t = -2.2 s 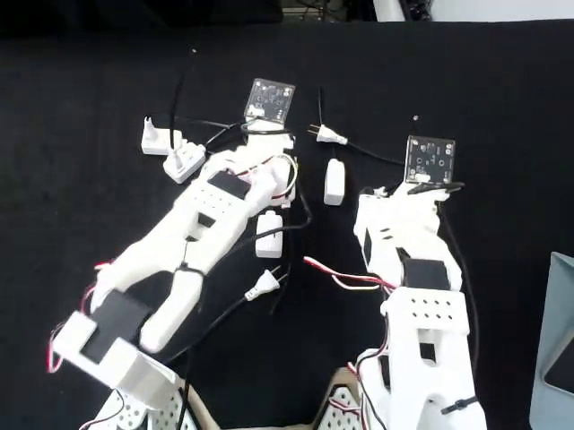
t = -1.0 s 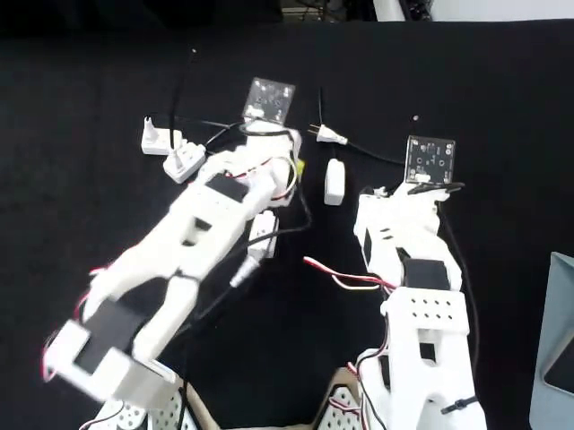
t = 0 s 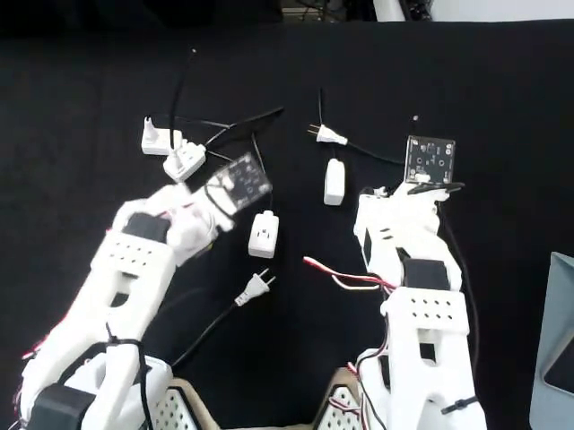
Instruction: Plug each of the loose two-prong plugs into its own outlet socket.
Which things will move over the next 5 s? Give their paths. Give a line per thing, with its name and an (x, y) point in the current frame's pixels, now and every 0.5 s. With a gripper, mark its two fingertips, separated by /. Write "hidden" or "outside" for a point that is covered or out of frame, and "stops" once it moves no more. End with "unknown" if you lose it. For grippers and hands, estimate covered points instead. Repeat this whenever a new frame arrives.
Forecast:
white outlet socket with black cord: hidden hidden (196, 222) hidden (209, 235) stops
white two-prong plug with black cord: (380, 193) (377, 195) (374, 197) (374, 197) (371, 197) (317, 205) hidden hidden hidden hidden hidden
left gripper: (201, 206)/(222, 219) (184, 207)/(205, 220) (175, 211)/(195, 224) (191, 230)/(213, 244) (189, 239)/(211, 253) (145, 244)/(175, 251) (112, 252)/(153, 253) stops
right gripper: (370, 189)/(387, 191) (366, 192)/(384, 193) (362, 193)/(381, 194) (362, 193)/(381, 194) (360, 194)/(378, 194) (307, 205)/(325, 201) (240, 221)/(254, 213) (213, 225)/(224, 216) (208, 226)/(220, 217) stops

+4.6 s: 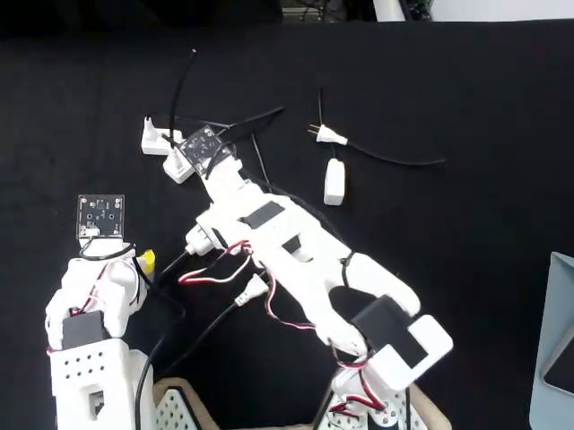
white outlet socket with black cord: (206, 233) (205, 232) (194, 198) (192, 191) stops
white outlet socket with black cord: (335, 182) (335, 182) (335, 182) hidden hidden hidden (335, 182) (331, 188) (327, 198) stops
white two-prong plug with black cord: (331, 136) (331, 136) (331, 136) hidden hidden hidden (327, 130) (321, 133) (321, 163) (317, 202) (305, 249)
right gripper: (207, 228)/(219, 219) (206, 228)/(218, 219) (191, 193)/(207, 181) (236, 166)/(261, 153) (289, 146)/(321, 132) (315, 145)/(340, 131) (330, 141)/(346, 129) (325, 146)/(336, 136) (320, 172)/(332, 163) (317, 193)/(331, 184) (304, 210)/(322, 199)

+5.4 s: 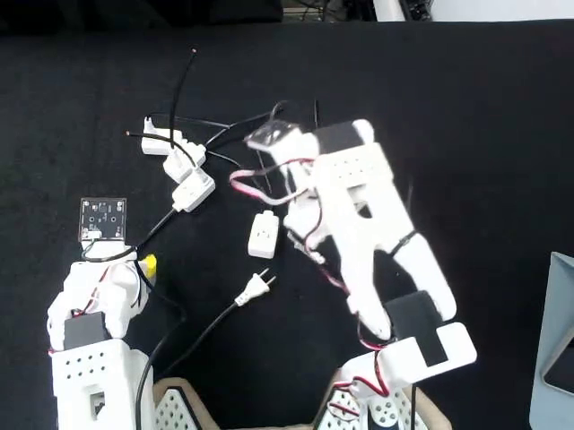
white two-prong plug with black cord: (305, 249) (305, 249) (304, 253) (303, 257) (302, 260) (302, 260) (302, 260) hidden hidden (248, 122) (274, 138)
right gripper: (295, 242)/(324, 224) (288, 256)/(315, 239) (290, 259)/(313, 243) (293, 262)/(312, 247) (294, 265)/(310, 251) (295, 266)/(308, 254) (292, 268)/(304, 257) (285, 271)/(297, 260) (267, 227)/(284, 216) (241, 152)/(266, 140) (255, 127)/(305, 104)

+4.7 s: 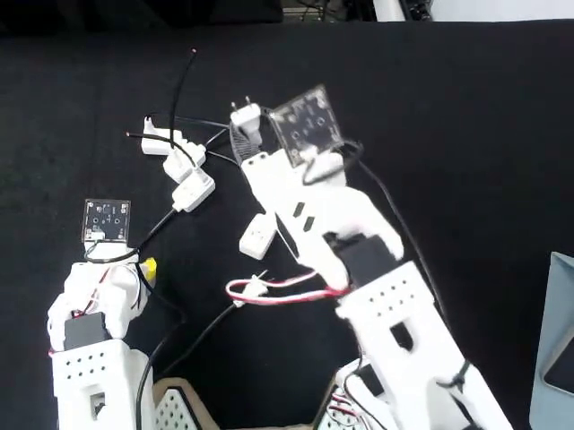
white two-prong plug with black cord: (248, 122) (292, 149) (446, 278) (446, 278) (446, 278) (437, 275) (423, 270) hidden (332, 240) hidden hidden
right gripper: (231, 122)/(259, 109) (271, 130)/(336, 100) (294, 152)/(370, 124) (309, 206)/(373, 179) (324, 260)/(376, 233) (322, 271)/(368, 245) (309, 253)/(353, 228) (265, 224)/(308, 196) (299, 231)/(340, 208) (322, 267)/(358, 243) (326, 285)/(361, 261)

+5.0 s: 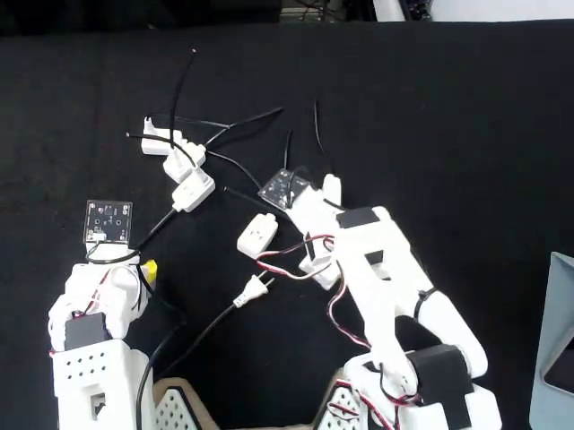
white two-prong plug with black cord: hidden hidden (342, 257) (342, 259) (347, 245) (359, 207) (370, 168) (386, 167) (403, 165) (409, 164) (408, 165)
left gripper: (110, 259)/(153, 261) (110, 259)/(153, 261) (110, 259)/(153, 261) (110, 259)/(153, 261) (116, 251)/(160, 254) (130, 230)/(175, 237) (143, 210)/(191, 220) (189, 216)/(230, 230) (235, 223)/(270, 241) (244, 225)/(272, 241) (243, 234)/(266, 247)
right gripper: (326, 285)/(361, 261) (333, 272)/(357, 253) (339, 266)/(351, 255) (339, 267)/(351, 256) (342, 251)/(356, 242) (351, 209)/(368, 205) (359, 167)/(379, 168) (374, 163)/(395, 166) (390, 158)/(410, 164) (396, 157)/(416, 163) (396, 158)/(416, 164)

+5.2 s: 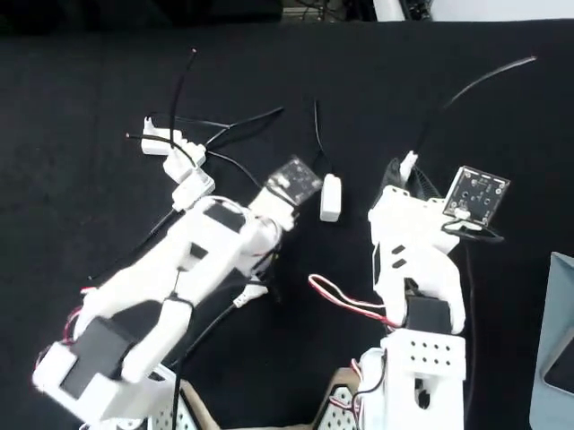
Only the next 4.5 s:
white outlet socket with black cord: hidden (254, 238) (232, 227) (232, 227) (232, 227) (232, 227) (232, 227) (232, 227) (232, 227) hidden
white two-prong plug with black cord: (408, 166) (408, 166) (408, 166) (390, 171) (300, 198) (227, 240) (218, 250) (224, 244) (230, 239) hidden
left gripper: (246, 240)/(268, 254) (239, 232)/(263, 245) (222, 218)/(252, 231) (186, 208)/(223, 217) (84, 220)/(135, 220) (84, 210)/(143, 208) (145, 202)/(199, 209) (123, 215)/(177, 215) (102, 228)/(157, 223) (97, 236)/(151, 230)
right gripper: (396, 159)/(415, 165) (396, 159)/(415, 165) (396, 159)/(415, 165) (378, 165)/(398, 169) (288, 195)/(309, 191) (213, 240)/(234, 229) (204, 252)/(222, 238) (211, 246)/(229, 234) (216, 245)/(233, 234) (215, 245)/(229, 234)

